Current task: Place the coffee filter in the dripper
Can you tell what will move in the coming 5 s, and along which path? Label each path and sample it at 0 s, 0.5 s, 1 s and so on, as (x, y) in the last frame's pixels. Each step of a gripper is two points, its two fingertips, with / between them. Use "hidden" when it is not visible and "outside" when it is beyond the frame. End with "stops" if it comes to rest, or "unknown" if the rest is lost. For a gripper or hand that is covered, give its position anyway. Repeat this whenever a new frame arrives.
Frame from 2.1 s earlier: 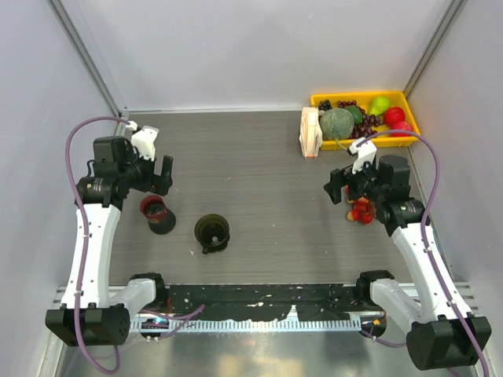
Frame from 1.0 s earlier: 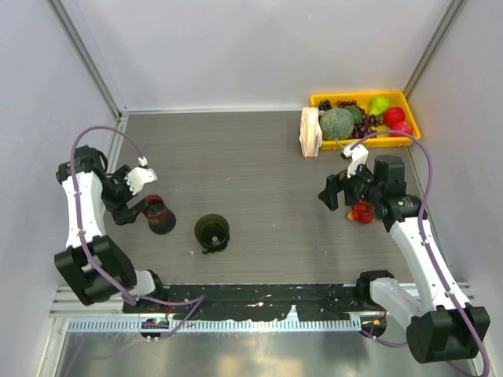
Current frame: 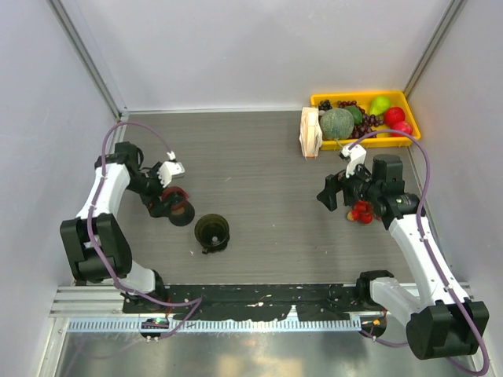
glass carafe with red rim: (178, 207) (188, 203) (219, 201) (253, 215) (263, 222) stops
dark green coffee dripper: (212, 233) (212, 233) (212, 233) (212, 233) (212, 233) (212, 233) (212, 233) (212, 233) (213, 232) (215, 227) (217, 222)
robot's left gripper: (162, 194)/(171, 215) (182, 190)/(188, 208) (216, 183)/(220, 202) (250, 201)/(253, 221) (256, 208)/(263, 231) (218, 208)/(236, 229) (195, 236)/(212, 249) (195, 244)/(213, 255) (194, 241)/(209, 250) (197, 237)/(211, 243) (202, 231)/(214, 236)

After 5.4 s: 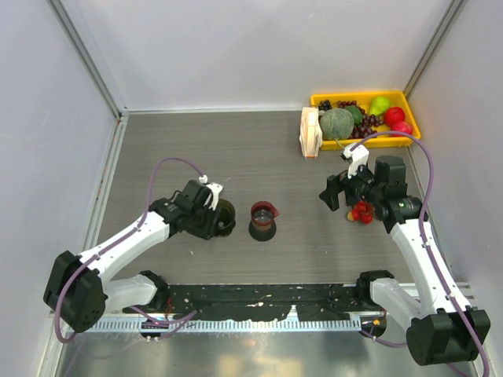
dark green coffee dripper: (219, 218) (216, 212) (223, 193) (243, 198) (259, 202) (262, 203) stops
robot's left gripper: (203, 230)/(212, 234) (210, 225)/(211, 225) (203, 206)/(204, 207) (223, 203)/(223, 205) (237, 202)/(237, 204) (241, 201)/(240, 203) (244, 203)/(244, 205) (245, 201)/(245, 203) (245, 201)/(245, 203) (244, 202)/(244, 205) (244, 192)/(242, 217)

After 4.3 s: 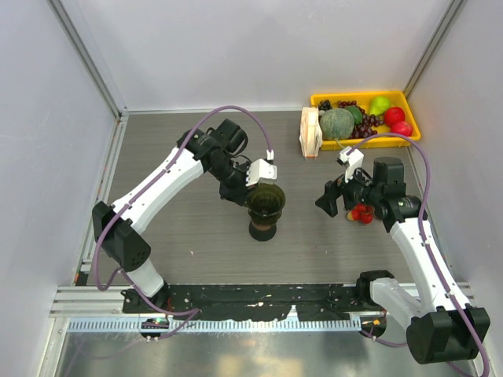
robot's left gripper: (244, 201)/(244, 204) (244, 198)/(243, 211) (240, 184)/(238, 213) (202, 163)/(221, 191) (204, 158)/(226, 178) (208, 159)/(229, 177) stops
robot's right gripper: (317, 202)/(336, 187) (317, 202)/(336, 187) (317, 202)/(336, 187) (326, 161)/(350, 148) (304, 135)/(316, 129) (302, 133)/(309, 130) (293, 136)/(299, 133) (293, 137)/(299, 134) (295, 139)/(301, 136) (296, 139)/(302, 136) (299, 138)/(303, 137)

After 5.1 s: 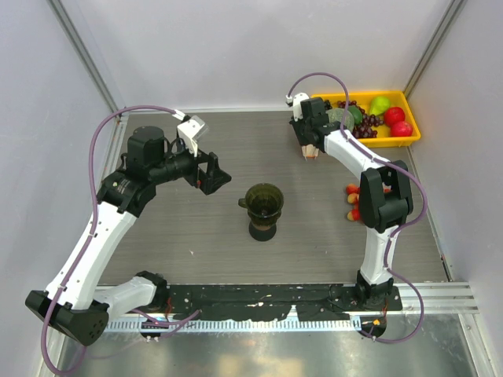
robot's right gripper: (301, 138)/(302, 137) (303, 132)/(303, 132) (300, 139)/(309, 135) (303, 143)/(312, 138) (300, 150)/(309, 145) (304, 148)/(306, 146) (308, 149)/(309, 149) (312, 150)/(313, 150) (310, 153)/(315, 150) (302, 149)/(311, 145) (299, 146)/(307, 143)

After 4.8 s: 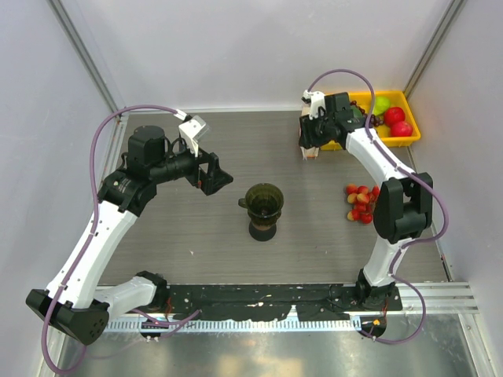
white paper coffee filter: (309, 133) (308, 134) (307, 135) (306, 139) (305, 145) (305, 145) (305, 146) (304, 147) (305, 148) (306, 152) (308, 159)
robot's right gripper: (300, 144)/(308, 141) (301, 148)/(306, 146) (305, 146)/(305, 145) (306, 143)/(307, 143) (308, 148)/(309, 148) (306, 152)/(314, 149) (301, 151)/(314, 146) (298, 156)/(308, 151) (305, 154)/(306, 154) (314, 145)/(315, 145) (317, 164)/(317, 163)

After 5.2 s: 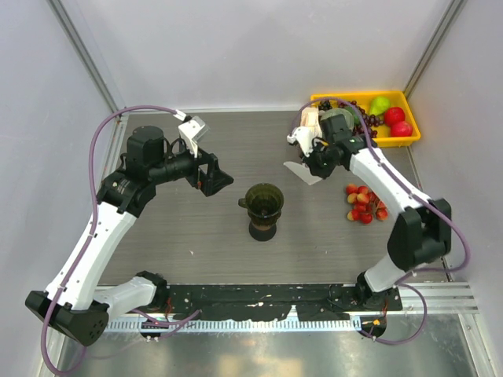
white paper coffee filter: (303, 173) (301, 156) (300, 138) (284, 167) (271, 193) (266, 203) (263, 181) (266, 164) (263, 200) (258, 216) (251, 210)
robot's left gripper: (214, 159)/(233, 178) (214, 159)/(233, 178) (212, 161)/(230, 182) (210, 158)/(221, 194) (241, 180)/(241, 218) (255, 194)/(255, 211) (251, 184)/(251, 185) (257, 167)/(257, 168) (236, 177)/(240, 203) (245, 192)/(246, 214) (251, 207)/(251, 207)
robot's right gripper: (313, 173)/(313, 173) (314, 148)/(314, 147) (313, 143)/(314, 143) (307, 166)/(307, 165) (286, 197)/(286, 196) (280, 201)/(280, 200) (285, 197)/(292, 163) (265, 172)/(265, 166) (267, 202)/(267, 202) (261, 221)/(261, 220) (258, 223)/(255, 205)

